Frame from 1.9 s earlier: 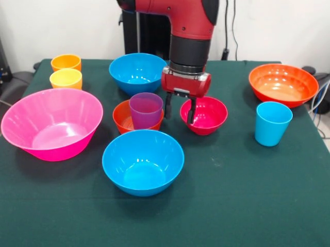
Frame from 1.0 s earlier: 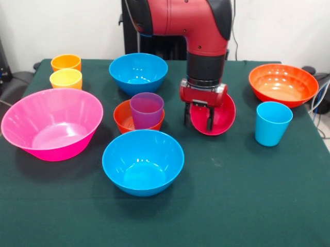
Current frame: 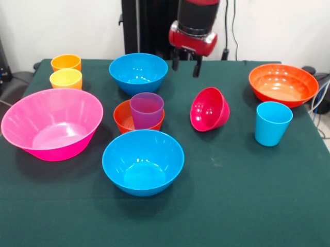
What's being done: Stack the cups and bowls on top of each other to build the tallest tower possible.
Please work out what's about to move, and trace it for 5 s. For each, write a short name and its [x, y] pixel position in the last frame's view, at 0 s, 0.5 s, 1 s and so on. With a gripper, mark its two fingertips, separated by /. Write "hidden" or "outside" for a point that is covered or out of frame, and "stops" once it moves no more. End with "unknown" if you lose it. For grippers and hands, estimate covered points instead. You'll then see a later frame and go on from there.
gripper: [194, 77]/[179, 72] [195, 95]/[181, 90] [200, 101]/[186, 97] [207, 97]/[194, 93] [218, 84]/[205, 80] [215, 62]/[201, 57] [214, 43]/[199, 37] [218, 56]/[203, 50] [225, 72]/[209, 67] [226, 76]/[210, 71] [224, 66]/[207, 60]

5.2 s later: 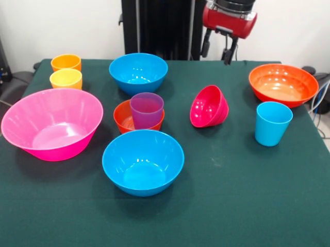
gripper: [226, 64]/[208, 58] [230, 67]/[212, 62] [228, 78]/[208, 72] [211, 81]/[191, 75] [207, 85]/[187, 78] [208, 91]/[190, 84] [211, 92]/[192, 85] [211, 91]/[192, 85] [207, 93]/[189, 86] [208, 105]/[190, 99] [213, 108]/[197, 102]

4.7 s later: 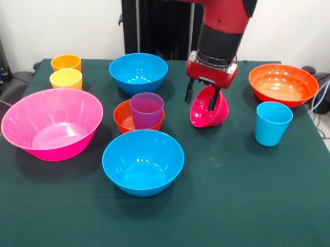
small red bowl: [209, 107] [214, 105] [230, 106] [230, 106] [230, 106] [230, 106] [230, 106] [230, 106] [230, 106] [232, 109] [236, 111]
gripper: [209, 110]/[192, 104] [218, 99]/[203, 93] [226, 72]/[212, 67] [221, 71]/[207, 65] [219, 83]/[204, 76] [222, 82]/[206, 76] [222, 92]/[206, 87] [222, 107]/[206, 102] [221, 115]/[207, 110] [219, 120]/[210, 117] [218, 117]/[216, 117]

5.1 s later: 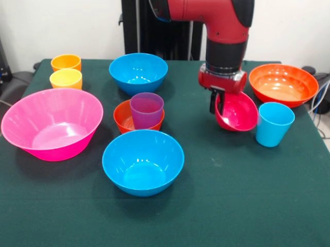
small red bowl: [236, 111] [219, 84] [178, 52] [159, 41] [168, 55] [178, 64] [184, 66] [191, 67] [187, 69] [173, 72] [165, 77]
gripper: [217, 115]/[217, 115] [200, 90]/[200, 90] [155, 54]/[155, 54] [139, 45]/[139, 45] [149, 68]/[149, 68] [161, 76]/[161, 76] [166, 79]/[166, 79] [175, 80]/[175, 80] [174, 82]/[174, 82] [157, 87]/[157, 87] [148, 90]/[148, 90]

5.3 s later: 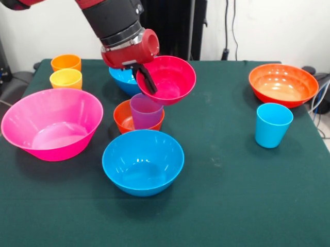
small red bowl: [166, 80] [170, 83] [169, 84] [166, 84] [160, 86] [148, 89] [136, 91] [126, 90] [118, 87] [120, 75] [134, 63]
translucent purple cup: [146, 111] [146, 111] [146, 111] [146, 111] [146, 111] [146, 111] [141, 111] [136, 111] [141, 111] [145, 111] [145, 111]
gripper: [151, 93]/[151, 93] [155, 97]/[155, 97] [155, 97]/[155, 97] [152, 97]/[152, 97] [147, 99]/[147, 99] [136, 102]/[136, 102] [123, 102]/[123, 102] [113, 101]/[113, 101] [107, 97]/[107, 97] [105, 81]/[105, 81] [123, 72]/[123, 72]

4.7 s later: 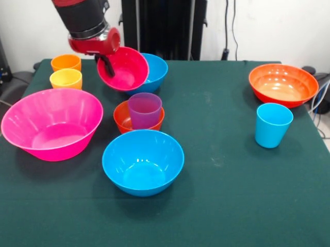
small red bowl: [123, 69] [141, 59] [155, 59] [168, 58] [171, 53] [156, 56] [137, 65] [137, 75] [160, 72] [169, 71] [166, 72]
gripper: [110, 77]/[110, 77] [130, 68]/[130, 68] [145, 70]/[145, 70] [160, 72]/[160, 72] [164, 67]/[164, 67] [147, 70]/[147, 70] [120, 78]/[120, 78] [123, 88]/[123, 88] [146, 84]/[146, 84] [156, 82]/[156, 82] [152, 80]/[152, 80]

